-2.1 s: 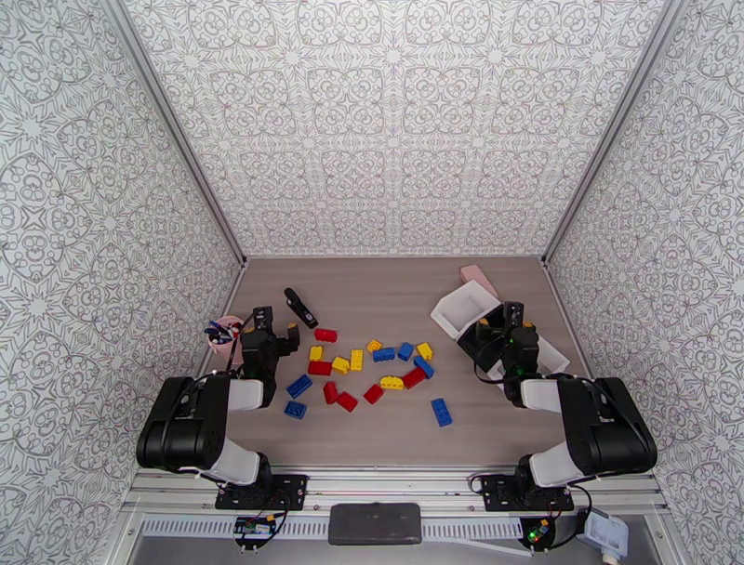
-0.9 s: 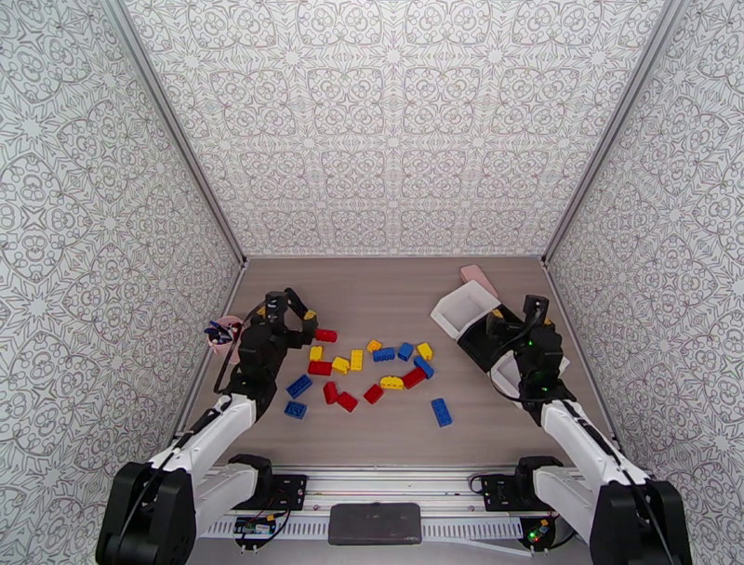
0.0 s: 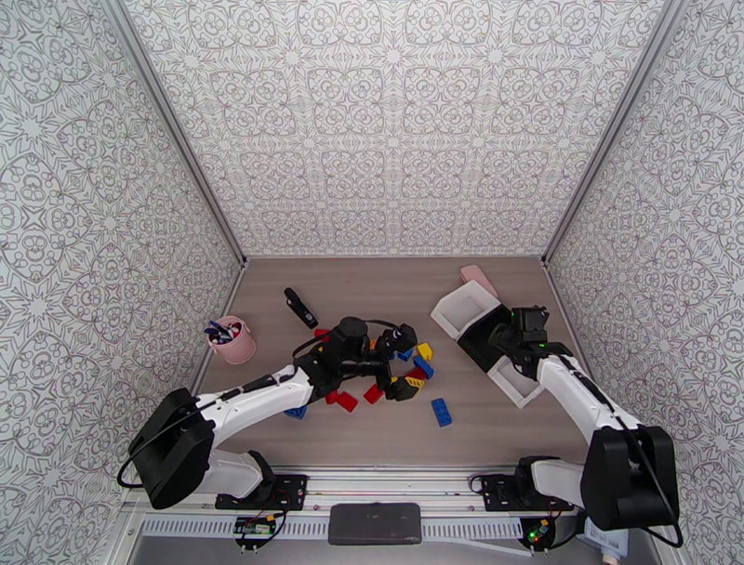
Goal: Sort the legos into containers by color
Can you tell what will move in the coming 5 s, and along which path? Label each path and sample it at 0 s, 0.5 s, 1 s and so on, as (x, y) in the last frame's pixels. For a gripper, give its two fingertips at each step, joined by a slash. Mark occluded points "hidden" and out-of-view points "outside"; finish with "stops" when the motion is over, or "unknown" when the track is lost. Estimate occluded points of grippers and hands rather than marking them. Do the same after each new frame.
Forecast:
white and black three-bin container: (500, 344) (498, 342) (490, 340) (469, 329) (433, 310) (411, 299) stops
left gripper: (415, 348)/(424, 383) (415, 349)/(424, 385) (414, 347)/(422, 387) (408, 346)/(415, 390) (395, 347)/(404, 393) (387, 346)/(397, 392) (384, 344)/(394, 389) (378, 344)/(390, 386) stops
right gripper: (491, 341)/(507, 355) (495, 346)/(502, 352) (495, 345)/(501, 349) (480, 334)/(486, 337) (446, 312)/(453, 313) (424, 299)/(435, 300) (421, 300)/(443, 301) (422, 317)/(452, 318) (413, 346)/(436, 344) (416, 348)/(435, 346) (419, 350)/(434, 348)

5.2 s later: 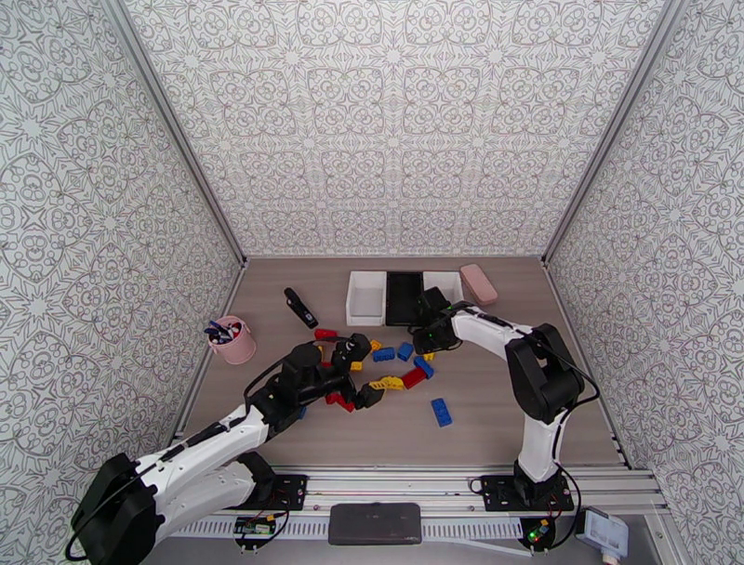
small yellow lego brick: (427, 351) (431, 324) hidden (439, 301) (439, 300) (439, 299) (439, 299) (439, 299) hidden hidden hidden
long blue lego brick: (423, 366) (423, 366) (423, 366) (423, 366) (423, 366) (423, 366) (424, 362) (425, 355) hidden (410, 300) (412, 299)
left gripper: (375, 345)/(389, 385) (377, 343)/(392, 378) (370, 338)/(391, 370) (366, 337)/(389, 367) (368, 341)/(388, 375) (370, 344)/(387, 383) (371, 346)/(386, 387) (367, 345)/(385, 382) (358, 344)/(382, 375) (337, 347)/(367, 363) (321, 361)/(351, 364)
right gripper: (420, 351)/(434, 349) (424, 324)/(439, 322) (436, 299)/(450, 299) (435, 294)/(462, 294) (427, 322)/(449, 320) (420, 350)/(437, 345) (416, 361)/(431, 356) (412, 332)/(426, 328) (403, 294)/(417, 293) (400, 288)/(423, 285) (397, 302)/(422, 287)

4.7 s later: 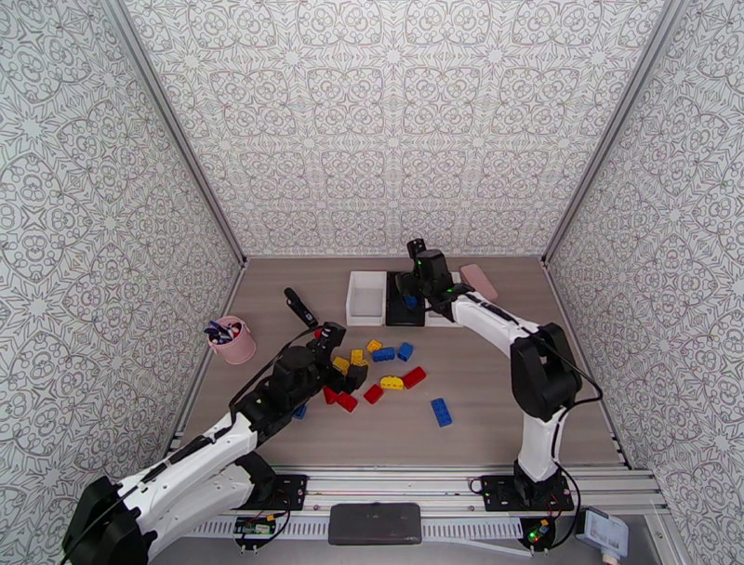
narrow red lego brick: (330, 392) (330, 392) (330, 392) (329, 393) (329, 386) (331, 367) hidden hidden hidden (373, 307) (373, 307)
left gripper: (327, 349)/(360, 357) (317, 370)/(345, 369) (321, 388)/(348, 388) (321, 392)/(340, 393) (322, 386)/(337, 387) (325, 366)/(341, 367) (352, 306)/(367, 307) (357, 288)/(371, 289) (350, 285)/(374, 284) (337, 299)/(370, 297) (342, 330)/(372, 343)
right gripper: (399, 286)/(427, 282) (395, 313)/(418, 291) (391, 338)/(406, 310) (391, 339)/(405, 311) (390, 339)/(404, 311) (389, 337)/(403, 310) (388, 321)/(409, 296) (389, 312)/(413, 289) (393, 312)/(419, 289) (397, 317)/(422, 295) (399, 337)/(419, 315)

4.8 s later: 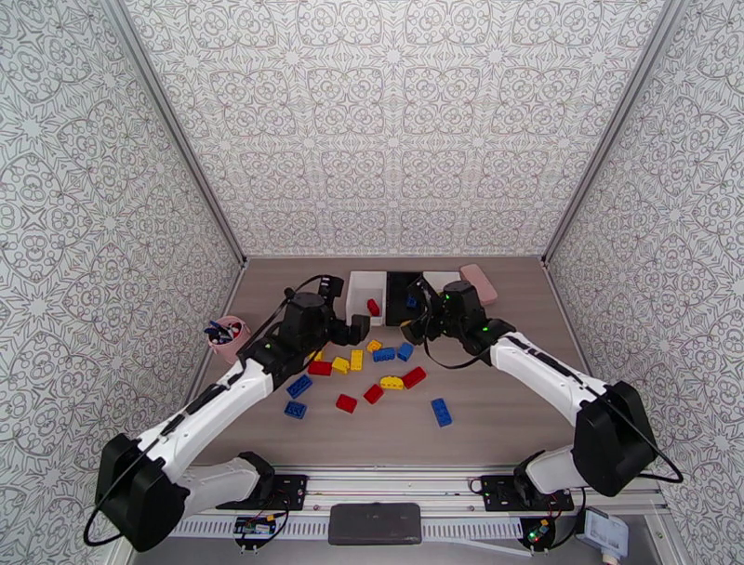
small blue lego brick: (405, 351) (405, 351) hidden hidden hidden hidden hidden hidden (401, 299) stops
left gripper: (325, 321)/(363, 321) (367, 344)/(386, 375) (372, 345)/(389, 377) (373, 346)/(389, 378) (373, 348)/(389, 379) (370, 348)/(387, 378) (366, 351)/(383, 381) (360, 358)/(376, 392) (355, 366)/(369, 402) (353, 368)/(367, 406) (352, 369)/(365, 408)
right gripper: (400, 325)/(422, 302) (398, 353)/(415, 334) (395, 359)/(412, 342) (398, 357)/(411, 344) (400, 356)/(410, 345) (396, 322)/(407, 312) (394, 313)/(405, 301) (395, 344)/(404, 326) (396, 374)/(402, 350) (394, 383)/(399, 363) (392, 386)/(396, 373)

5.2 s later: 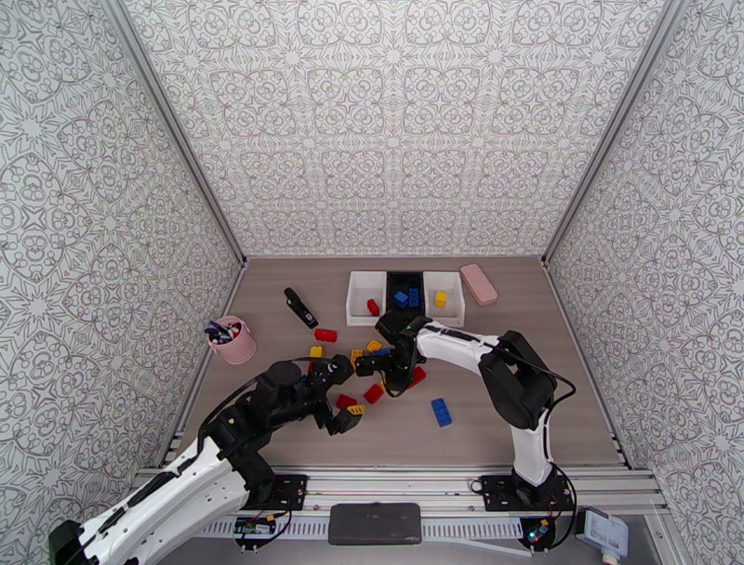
curved yellow lego brick: (392, 383) (403, 346) (414, 315) (429, 304) (441, 296) (441, 307) stops
left gripper: (352, 370)/(365, 409) (357, 358)/(374, 392) (362, 347)/(383, 377) (370, 341)/(392, 369) (377, 336)/(400, 362) (372, 336)/(395, 362) (364, 338)/(388, 367) (328, 344)/(362, 351) (318, 337)/(347, 339) (315, 336)/(341, 336) (316, 337)/(336, 337)
right gripper: (391, 387)/(394, 377) (400, 353)/(406, 341) (411, 323)/(419, 311) (425, 308)/(436, 300) (435, 296)/(450, 292) (432, 291)/(460, 287) (432, 306)/(463, 294) (413, 331)/(437, 308) (404, 343)/(425, 316) stops

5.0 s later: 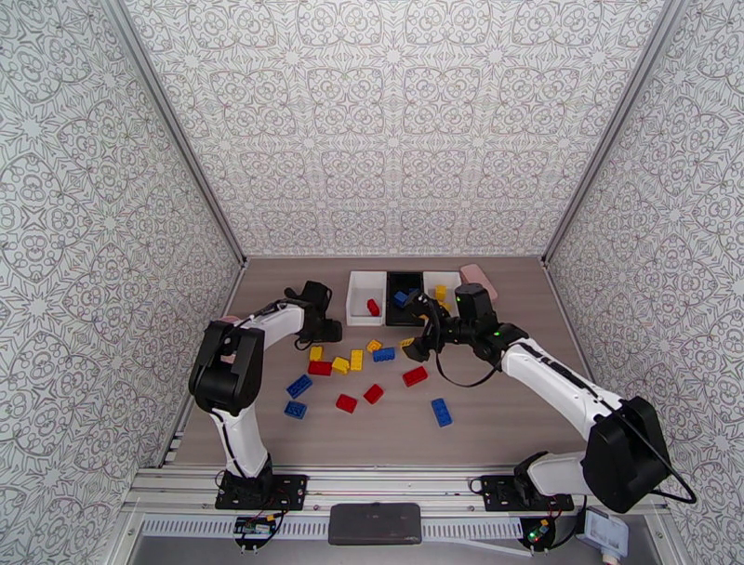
left gripper: (316, 337)/(336, 337) (315, 334)/(335, 334) (336, 301)/(357, 300) (348, 292)/(369, 291) (360, 282)/(380, 281) (360, 282)/(380, 281) (351, 280)/(380, 279) (343, 302)/(372, 310) (352, 342)/(372, 372) (354, 354)/(371, 390) (354, 354)/(370, 392)
right gripper: (401, 343)/(420, 316) (399, 339)/(418, 312) (400, 337)/(420, 307) (401, 335)/(422, 306) (402, 334)/(424, 305) (407, 323)/(432, 299) (410, 320)/(438, 298) (414, 332)/(443, 315) (406, 364)/(431, 352) (398, 385)/(422, 371) (400, 386)/(420, 374)

